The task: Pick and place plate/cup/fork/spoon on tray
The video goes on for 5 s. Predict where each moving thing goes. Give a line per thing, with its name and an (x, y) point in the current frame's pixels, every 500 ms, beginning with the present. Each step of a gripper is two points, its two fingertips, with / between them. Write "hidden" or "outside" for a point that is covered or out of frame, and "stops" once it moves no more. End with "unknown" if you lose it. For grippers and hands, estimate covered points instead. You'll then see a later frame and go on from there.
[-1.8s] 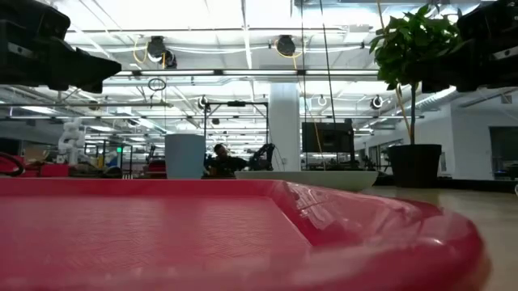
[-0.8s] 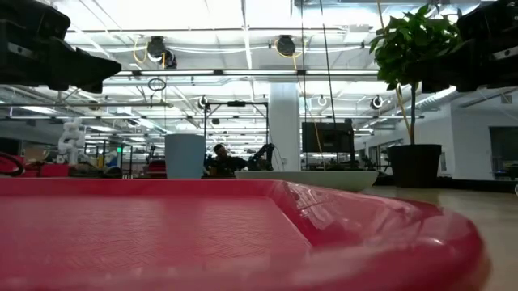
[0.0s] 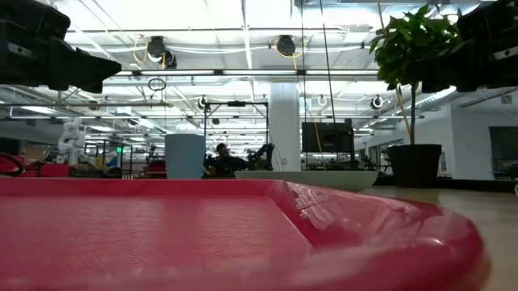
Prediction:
robot's left gripper: (119, 70)/(116, 69) (120, 69)/(117, 68) (120, 62)/(117, 61) (122, 50)/(119, 48) outside outside (176, 21)/(176, 20) (183, 108)/(182, 107) (185, 128)/(181, 126) (188, 134)/(185, 134) (182, 138)/(182, 138)
robot's right gripper: (410, 75)/(410, 75) (410, 75)/(410, 75) (410, 75)/(410, 75) (410, 75)/(410, 75) (410, 74)/(410, 74) (408, 75)/(408, 75) (403, 70)/(403, 70) (403, 70)/(403, 70) (406, 67)/(406, 67) (407, 65)/(407, 65) (408, 63)/(408, 63)

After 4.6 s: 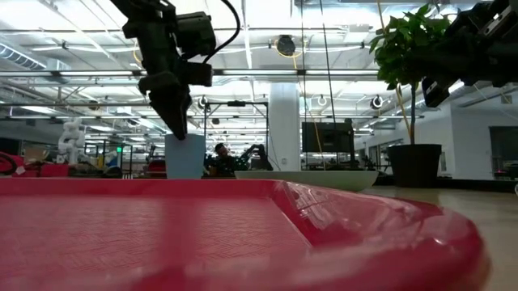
light blue cup: (185, 159) (185, 156) (120, 133) (54, 110) (2, 92) hidden hidden hidden hidden hidden hidden
robot's left gripper: (185, 138)/(182, 138) (183, 135)/(183, 135) (161, 83)/(161, 83) (66, 56)/(65, 55) outside outside outside outside outside (65, 36)/(62, 28) (91, 29)/(88, 22)
robot's right gripper: (408, 63)/(408, 63) (408, 63)/(408, 63) (403, 69)/(403, 69) (394, 74)/(394, 74) (391, 50)/(391, 50) (374, 53)/(374, 53) (355, 45)/(353, 50) (326, 66)/(321, 79) (330, 104)/(324, 111) (313, 144)/(310, 145) (305, 171)/(303, 166)

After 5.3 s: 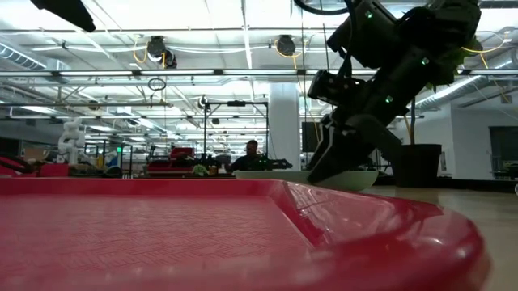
white plate: (306, 180) (306, 179) (294, 134) (267, 59) (216, 36) (98, 53) (38, 87) (27, 130) (25, 169) (23, 184) (23, 183)
robot's left gripper: (95, 31)/(92, 25) (96, 30)/(93, 23) (98, 26)/(95, 19) (102, 23)/(99, 16) outside outside (150, 8)/outside (153, 12)/(153, 4) (156, 14)/(156, 6) stops
robot's right gripper: (306, 178)/(305, 173) (305, 174)/(305, 174) (300, 106)/(300, 106) outside outside outside outside outside outside outside outside

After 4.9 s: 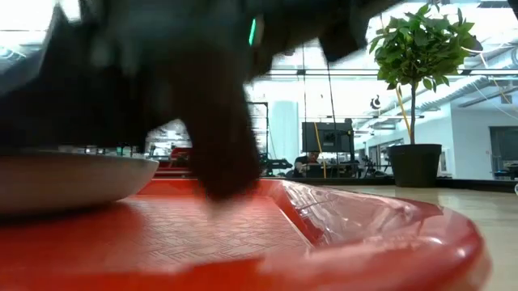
robot's left gripper: (156, 14)/(156, 5) (174, 47)/(177, 44) (177, 70)/(182, 69) (179, 73)/(184, 72) (171, 101)/(178, 102) (135, 138)/(146, 139) (120, 162)/(135, 162) (114, 170)/(130, 169) (117, 176)/(133, 174) stops
robot's right gripper: outside (109, 78)/(109, 72) (168, 163)/(168, 162) (147, 161)/(147, 160) (267, 57)/(267, 57) (309, 14)/(309, 14) (311, 15)/(311, 15) stops

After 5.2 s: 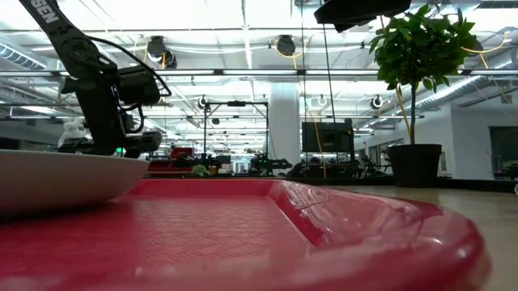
fork with red-orange handle: hidden hidden hidden hidden (154, 148) (171, 120) (193, 88) (209, 66) (219, 52) (221, 49) (224, 51)
robot's left gripper: (118, 177)/(134, 176) (118, 178)/(133, 176) (118, 187)/(128, 187) (127, 187)/(130, 187) (157, 160)/(159, 160) (205, 103)/(206, 103) (221, 67)/(222, 66) (230, 44)/(230, 43) (259, 21)/(259, 20) (257, 13)/(257, 11) (254, 8)/(255, 3)
robot's right gripper: (313, 12)/(313, 12) (313, 12)/(313, 12) (313, 11)/(313, 11) (313, 12)/(313, 12) (275, 46)/(275, 46) (215, 68)/(215, 68) (205, 86)/(210, 95) (200, 60)/(206, 80) (199, 49)/(204, 71) (201, 57)/(202, 64) (205, 70)/(206, 75)

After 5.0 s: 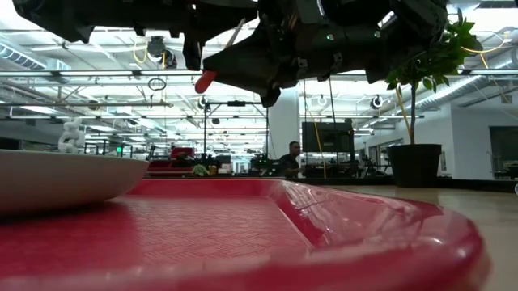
fork with red-orange handle: (224, 51) (227, 54) (234, 62) (238, 66) (247, 62) (259, 66) (271, 70) (277, 72) (287, 70) (290, 61) (278, 64)
robot's left gripper: (254, 8)/(255, 3) (250, 8)/(251, 3) (248, 18)/outside (226, 11)/outside (223, 9)/outside outside outside outside (249, 3)/(248, 3) outside (232, 23)/(232, 23)
robot's right gripper: (205, 70)/(206, 75) (209, 76)/(208, 81) (213, 92)/(213, 96) (219, 97)/(218, 102) (232, 82)/(228, 89) (253, 97)/(248, 106) (265, 104)/(260, 113) (277, 100)/(269, 110) (288, 103)/(280, 113) (269, 105)/(259, 128) (282, 41)/(291, 42)

